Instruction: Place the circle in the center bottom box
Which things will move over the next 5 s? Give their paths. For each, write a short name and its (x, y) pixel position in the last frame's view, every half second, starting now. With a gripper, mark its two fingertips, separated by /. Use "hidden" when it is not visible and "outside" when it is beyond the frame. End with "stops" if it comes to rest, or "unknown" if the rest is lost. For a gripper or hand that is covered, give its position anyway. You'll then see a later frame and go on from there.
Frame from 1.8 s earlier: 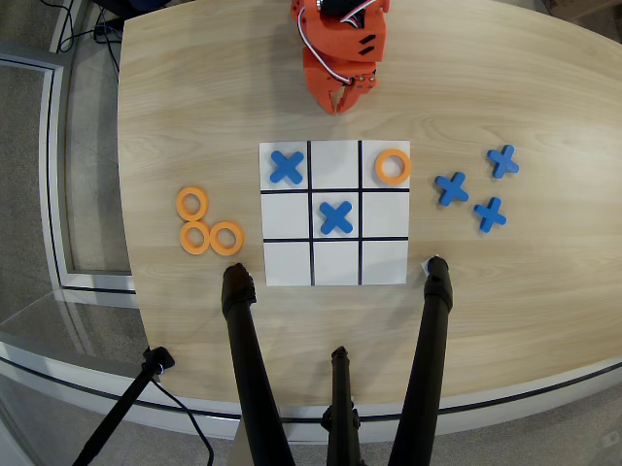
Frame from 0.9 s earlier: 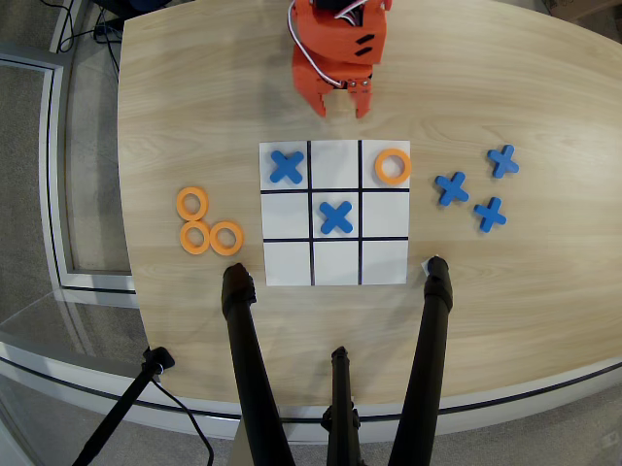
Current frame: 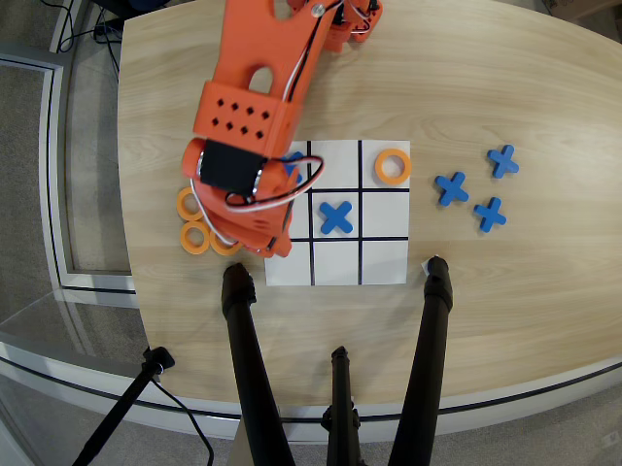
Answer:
gripper: (249, 234)/(274, 249) (233, 237)/(255, 251) (230, 241)/(251, 254) (225, 237)/(245, 251) (230, 237)/(250, 250) (233, 239)/(253, 251) (238, 226)/(259, 238) (246, 211)/(263, 221) (240, 204)/(253, 212) (238, 199)/(241, 201) (239, 197)/(242, 198)

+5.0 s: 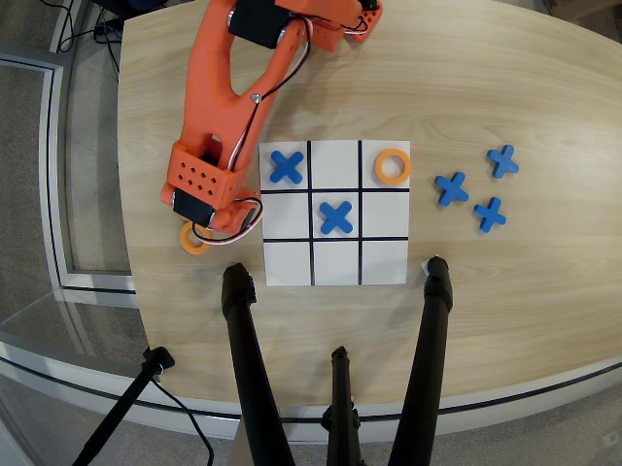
orange ring: hidden hidden (310, 185) (317, 140) (327, 150) (331, 156) (334, 162) hidden hidden (335, 161) (335, 161)
gripper: (239, 197)/(242, 198) (246, 224)/(249, 226) (333, 182)/(337, 183) (329, 141)/(332, 141) (343, 155)/(346, 156) (344, 160)/(347, 161) (346, 164)/(349, 164) (343, 172)/(355, 175) (308, 166)/(326, 170) (306, 102)/(321, 105) (299, 114)/(300, 114)

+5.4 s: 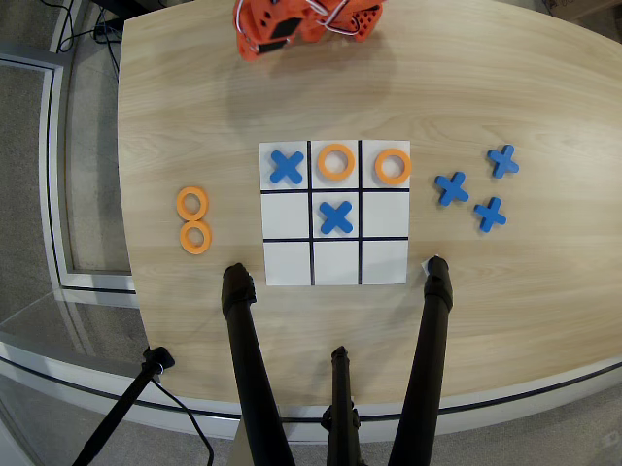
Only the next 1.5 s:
gripper: (250, 55)/(250, 55) (248, 21)/(248, 21) stops

